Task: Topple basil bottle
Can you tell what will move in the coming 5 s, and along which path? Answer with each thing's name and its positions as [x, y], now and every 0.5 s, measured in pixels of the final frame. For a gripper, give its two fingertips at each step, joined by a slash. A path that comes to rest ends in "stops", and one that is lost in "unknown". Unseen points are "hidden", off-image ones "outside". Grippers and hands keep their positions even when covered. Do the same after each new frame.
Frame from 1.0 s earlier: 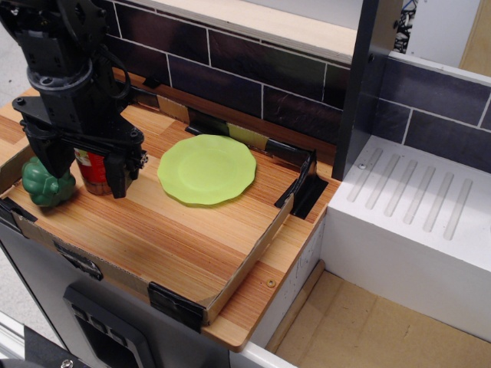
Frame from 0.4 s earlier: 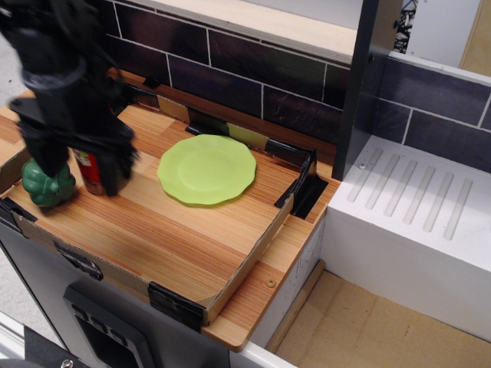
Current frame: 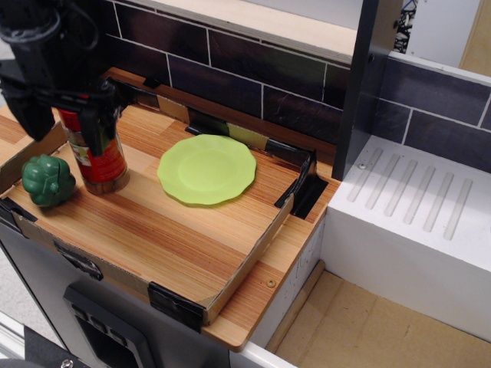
red-capped basil bottle: [94, 146] [93, 144] [92, 143] [98, 149] [108, 159] [118, 170] [124, 180] [127, 190] [131, 179] [137, 161] [131, 168]
black robot gripper: [38, 140]/[97, 155] [41, 133]/[101, 147] [44, 127]/[104, 139] [51, 131]/[113, 139] [61, 142]/[125, 143] [71, 153]/[137, 148] [80, 165]/[145, 153] [85, 178]/[148, 157] [94, 168]/[153, 149] [101, 152]/[155, 135] [92, 146]/[148, 130]

